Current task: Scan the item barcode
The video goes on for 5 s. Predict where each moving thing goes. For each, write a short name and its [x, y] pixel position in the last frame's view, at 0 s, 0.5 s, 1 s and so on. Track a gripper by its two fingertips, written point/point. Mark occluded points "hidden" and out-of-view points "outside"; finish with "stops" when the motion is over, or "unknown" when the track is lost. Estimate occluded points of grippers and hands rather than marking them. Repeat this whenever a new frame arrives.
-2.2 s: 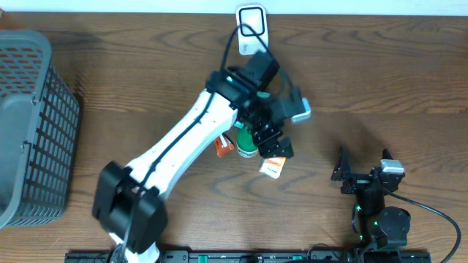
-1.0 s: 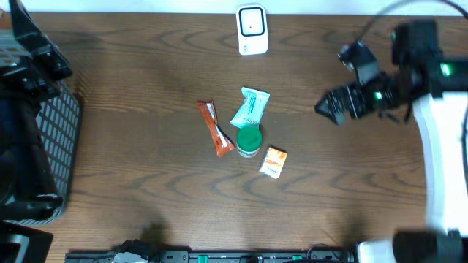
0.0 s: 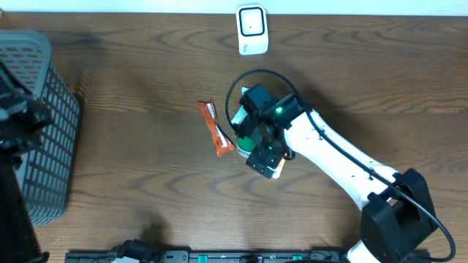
white jar with green lid: [249, 141] [249, 141] [249, 141] [249, 141] [249, 142] [249, 143] [254, 143] [259, 142] [259, 142] [257, 142] [253, 142]
robot's left gripper: outside outside/[15, 43] outside/[40, 39] outside/[40, 39] outside/[41, 41] outside/[42, 41] outside/[42, 41] outside/[53, 41] outside/[64, 40] outside/[67, 40] outside/[68, 41]
robot's right gripper: [259, 169]/[278, 140] [245, 160]/[270, 136] [229, 132]/[263, 137] [236, 122]/[259, 150] [242, 128]/[256, 159] [243, 137]/[253, 154] [245, 142]/[269, 145] [247, 136]/[283, 134] [249, 130]/[282, 143] [239, 128]/[268, 142] [244, 140]/[265, 149]

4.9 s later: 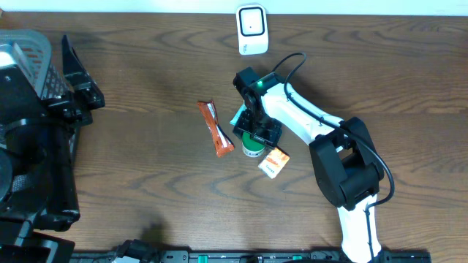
white jar with green lid: [253, 142] [255, 142] [267, 134] [269, 132] [267, 131] [266, 131] [269, 133] [270, 134] [269, 135] [269, 136] [267, 131]
robot's right gripper: [242, 138]/[265, 148] [246, 140]/[266, 146] [249, 122]/[282, 124] [248, 131]/[281, 131] [255, 134]/[276, 134] [255, 134]/[276, 134] [258, 143]/[286, 131] [254, 142]/[284, 138] [257, 137]/[279, 135] [258, 137]/[278, 136] [258, 138]/[280, 139]

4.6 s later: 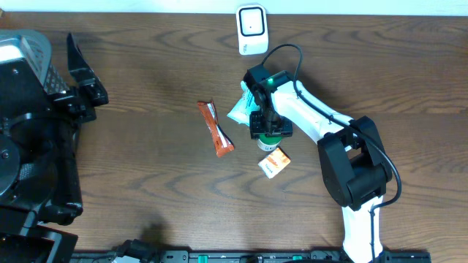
white jar with green lid: [269, 136] [266, 130] [263, 123] [267, 99] hidden hidden hidden hidden hidden hidden [462, 156]
robot's left gripper: outside/[73, 39] outside/[73, 39] outside/[72, 38] outside/[72, 38] outside/[74, 40] [2, 56]/[76, 44] [5, 56]/[78, 44] [7, 53]/[80, 42] outside/[72, 36] outside/[67, 37] outside/[67, 37]
robot's right gripper: [258, 137]/[278, 136] [256, 128]/[278, 130] [246, 121]/[267, 127] [248, 96]/[269, 97] [255, 16]/[278, 18] [247, 8]/[268, 8] [249, 18]/[270, 16] [345, 32]/[373, 33] [462, 102]/outside outside outside

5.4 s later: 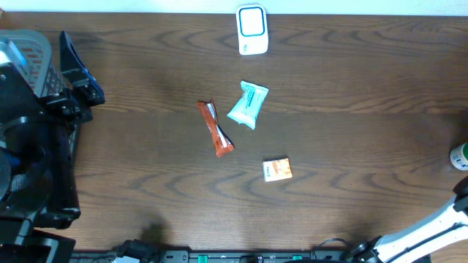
small orange and white pack: [277, 169] [277, 169] [277, 169] [277, 169] [276, 171] [275, 172] [275, 166] [273, 155] [271, 128] [270, 75] [269, 22]
robot's left gripper: outside/[67, 37] outside/[64, 38] outside/[48, 50] outside/[35, 63] outside/[36, 64] outside/[36, 64] outside/[58, 57] outside/[70, 56] [17, 57]/[87, 46] [21, 54]/[90, 43] [21, 54]/[90, 43]
robot's right gripper: outside [390, 89]/[402, 101] [255, 131]/[291, 126] [259, 170]/[291, 162] [261, 170]/[284, 166] [266, 174]/[286, 172] [263, 165]/[284, 167] [257, 149]/[274, 158] [261, 133]/[274, 145] [249, 71]/[258, 75] [272, 9]/[286, 12]

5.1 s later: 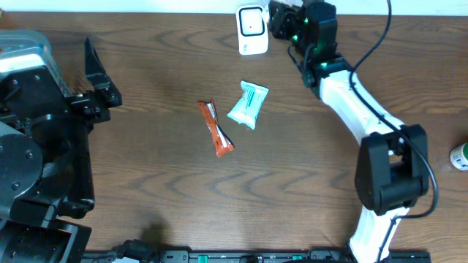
small orange and white pack: [269, 12] [268, 4] hidden hidden hidden [439, 133] [442, 140] stops
robot's left gripper: [21, 54]/[90, 43] [23, 52]/[92, 42] [23, 52]/[92, 42] [23, 52]/[92, 42] [22, 53]/[90, 41] [16, 57]/[85, 44] [16, 57]/[85, 44] [8, 62]/[79, 48] outside/[60, 63] stops
robot's right gripper: [270, 1]/[286, 5] outside/[271, 2] [242, 9]/[257, 10] [281, 33]/[296, 31] [397, 78]/[417, 80] [441, 126]/[463, 140] [442, 65]/outside [291, 70]/[324, 80] [226, 113]/[258, 99] [231, 113]/[259, 97] [230, 121]/[257, 103]

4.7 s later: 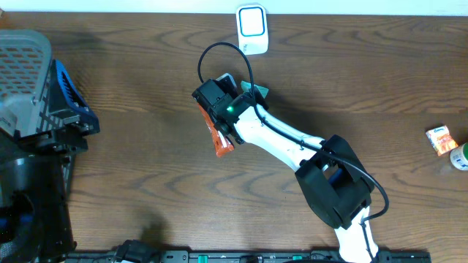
light teal packet: [248, 104] [248, 104] [254, 101] [250, 107] [239, 119] [249, 127] [259, 133] [263, 133] [255, 136] [247, 140] [244, 142]
robot's right gripper: [230, 114]/[258, 97] [229, 123]/[254, 105] [232, 113]/[252, 98] [259, 111]/[259, 111] [238, 124]/[238, 124] [248, 134]/[248, 134] [272, 131]/[282, 135] [296, 124]/[297, 124] [266, 140]/[266, 140] [247, 163]/[260, 165] [265, 122]/[290, 131]

